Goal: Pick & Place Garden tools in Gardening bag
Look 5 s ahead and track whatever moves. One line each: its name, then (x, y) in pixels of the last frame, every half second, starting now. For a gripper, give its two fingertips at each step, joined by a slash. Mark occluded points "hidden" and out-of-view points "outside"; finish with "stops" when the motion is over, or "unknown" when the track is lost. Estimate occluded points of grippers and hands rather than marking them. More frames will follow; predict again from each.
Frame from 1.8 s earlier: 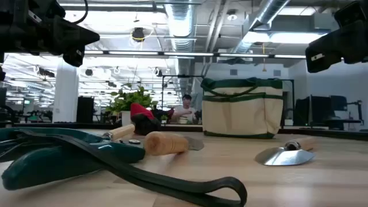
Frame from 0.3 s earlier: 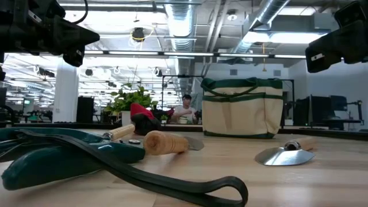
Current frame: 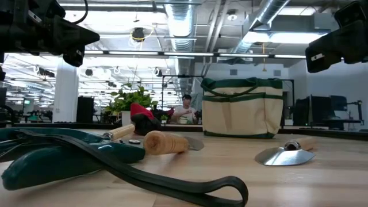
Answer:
robot's left gripper: (98, 37)/(98, 37) (98, 37)/(98, 37) (98, 37)/(98, 37) (98, 35)/(98, 35) (98, 34)/(98, 34) (98, 32)/(98, 32) (98, 31)/(98, 31) (98, 31)/(98, 31) (98, 29)/(98, 29) (98, 29)/(98, 29) (94, 25)/(94, 25)
robot's right gripper: (310, 46)/(310, 46) (310, 46)/(310, 46) (309, 46)/(309, 46) (310, 46)/(310, 46) (308, 46)/(308, 46) (308, 46)/(308, 46) (308, 45)/(308, 45) (307, 44)/(307, 44) (307, 40)/(307, 40) (305, 25)/(305, 25) (304, 9)/(304, 9)

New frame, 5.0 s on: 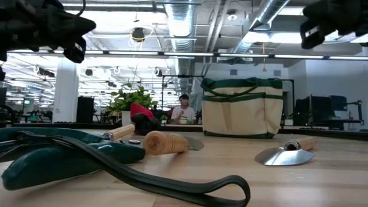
wide trowel with wooden handle: (289, 151) (289, 151) (289, 151) (289, 151) (288, 151) (283, 149) (274, 126) (261, 74) (248, 22) (245, 41) (241, 61)
robot's left gripper: (94, 25)/(94, 25) (99, 42)/(99, 42) stops
robot's right gripper: (304, 9)/(304, 9) (287, 25)/(287, 25) (292, 35)/(292, 35) (291, 91)/(287, 93) (314, 115)/(294, 118) (320, 152)/(300, 149) (307, 148)/(302, 148) (302, 106)/(297, 108) (270, 34)/(268, 36) (254, 37)/(254, 38) (249, 68)/(249, 68)

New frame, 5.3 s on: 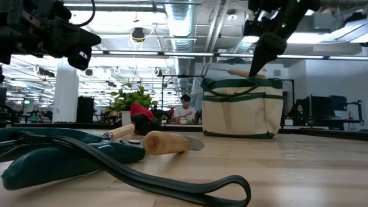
robot's left gripper: (100, 40)/(100, 40) (100, 40)/(99, 40) (100, 40)/(99, 40) (100, 40)/(100, 40) (100, 40)/(99, 40) (100, 40)/(99, 40) (100, 40)/(99, 40) (87, 39)/(86, 39) (72, 37)/(72, 37) (50, 27)/(49, 27) (60, 22)/(60, 22)
robot's right gripper: (249, 77)/(249, 77) (254, 88)/(254, 88) (258, 91)/(258, 92) (252, 88)/(252, 89) (242, 67)/(242, 68) (248, 55)/(248, 55) (232, 41)/(232, 41) (210, 51)/(210, 51) (193, 35)/(193, 35) (167, 30)/(167, 30) (165, 39)/(165, 39)

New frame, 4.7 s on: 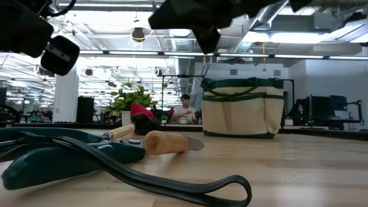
green pruning shears with black strap: (78, 158) (78, 158) (78, 158) (78, 158) (83, 147) (137, 135) (161, 132) (171, 133) (175, 137) stops
trowel with grooved wooden handle: (173, 143) (173, 143) (173, 143) (173, 143) (173, 143) (173, 143) (173, 143) (172, 137) (194, 147) stops
trowel with pale wooden handle: (109, 136) (109, 136) (109, 136) (109, 136) hidden (114, 137) (117, 136) stops
robot's left gripper: (48, 26)/(48, 25) (48, 61)/(47, 61) (26, 50)/(25, 49) (56, 94)/(55, 93) (101, 145)/(101, 144) (150, 140)/(150, 140) (168, 136)/(168, 136) (178, 104)/(178, 104) (143, 39)/(143, 39) (93, 20)/(93, 20) outside
robot's right gripper: (149, 21)/(149, 21) (171, 41)/(171, 41) (175, 41)/(175, 41) (194, 49)/(194, 49) (201, 57)/(201, 57) (198, 55)/(198, 55) (198, 55)/(198, 55) (198, 55)/(198, 55) (197, 67)/(197, 67) (176, 66)/(176, 66) (171, 81)/(173, 83)

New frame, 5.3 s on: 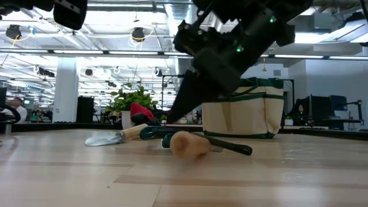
green pruning shears with black strap: (175, 137) (168, 137) (171, 134) (167, 117) (165, 65) (199, 20) (217, 42) (232, 67) (235, 81) hidden hidden
trowel with grooved wooden handle: (194, 145) (194, 146) (192, 144) (183, 143) stops
robot's right gripper: (166, 119)/(168, 117) (164, 138)/(167, 134) (166, 138)/(167, 137) (160, 118)/(161, 117) (158, 70)/(159, 71) (193, 22)/(194, 24) (221, 53)/(222, 53) (230, 71)/(232, 71) (238, 88)/(239, 88) (229, 90)/(231, 91) (228, 90)/(231, 90)

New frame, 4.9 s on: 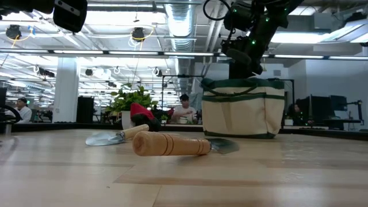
robot's left gripper: outside outside outside (97, 23)/(97, 23) (97, 26)/(97, 26) (100, 61)/(100, 61) (107, 54)/(107, 54) (110, 52)/(110, 52) (117, 58)/(117, 58) (125, 81)/(125, 81) (126, 88)/(126, 88)
robot's right gripper: (228, 90)/(231, 90) (219, 58)/(220, 59) (210, 27)/(210, 27) (223, 2)/(223, 2) (202, 12)/(202, 12) (186, 30)/(186, 30) (179, 44)/(179, 44) (170, 40)/(170, 40) (178, 47)/(178, 47) (181, 48)/(181, 48) (192, 62)/(192, 62)

